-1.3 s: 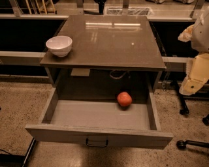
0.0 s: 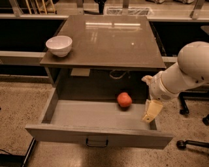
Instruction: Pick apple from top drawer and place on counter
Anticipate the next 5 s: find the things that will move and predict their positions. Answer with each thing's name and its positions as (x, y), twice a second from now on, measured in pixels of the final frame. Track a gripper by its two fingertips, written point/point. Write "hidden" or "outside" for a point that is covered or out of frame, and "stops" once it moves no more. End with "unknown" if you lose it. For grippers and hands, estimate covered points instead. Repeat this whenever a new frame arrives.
red apple: (124, 99) (124, 99) (124, 99) (124, 99) (124, 99) (123, 100) (122, 100) (127, 97) (136, 90) (149, 72) (154, 52)
robot gripper: (142, 79)/(145, 121) (136, 82)/(137, 121) (126, 83)/(126, 118) (122, 82)/(121, 114) (123, 85)/(121, 115) (121, 91)/(119, 110) (121, 92)/(118, 108) (122, 89)/(123, 107) (130, 81)/(132, 101) (143, 64)/(145, 84) (148, 44)/(148, 63)

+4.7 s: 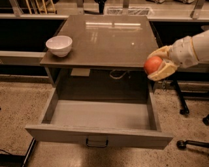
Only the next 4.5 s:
red apple: (154, 66) (153, 51) (150, 48) (144, 42) (140, 40) (136, 40) (133, 40) (132, 41) (131, 41) (129, 39)
robot gripper: (148, 58)/(149, 78) (147, 43)/(147, 62) (145, 40)/(144, 58) (141, 35)/(136, 50) (137, 33)/(132, 47) (135, 33)/(128, 45) (132, 33)/(125, 45) (131, 33)/(124, 47) (131, 30)/(122, 50) (132, 30)/(123, 50)

